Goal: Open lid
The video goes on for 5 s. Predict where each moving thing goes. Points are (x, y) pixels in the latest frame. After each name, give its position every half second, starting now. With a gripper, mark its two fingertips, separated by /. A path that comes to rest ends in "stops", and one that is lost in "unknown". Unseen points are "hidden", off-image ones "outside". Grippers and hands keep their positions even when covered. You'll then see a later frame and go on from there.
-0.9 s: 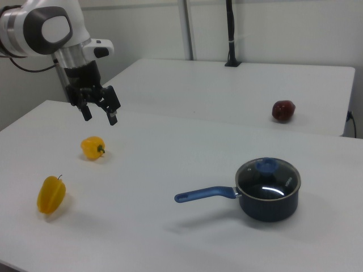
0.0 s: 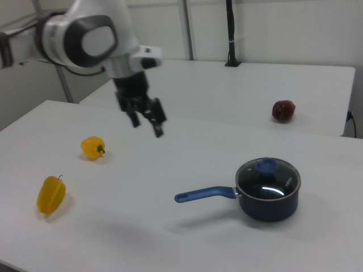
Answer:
glass lid with blue knob: (268, 178) (268, 178) (268, 178) (268, 179) (268, 179) (268, 179) (231, 168) (195, 158) (167, 152) (158, 157) (153, 160)
gripper: (159, 135)/(138, 127) (231, 154)/(210, 141) (270, 169)/(249, 155) (278, 177)/(256, 162) (277, 177)/(257, 162) (274, 173)/(261, 163) (273, 159)/(260, 149) (215, 138)/(203, 130) (166, 144)/(154, 139) (157, 148)/(145, 145) (157, 152)/(142, 148)

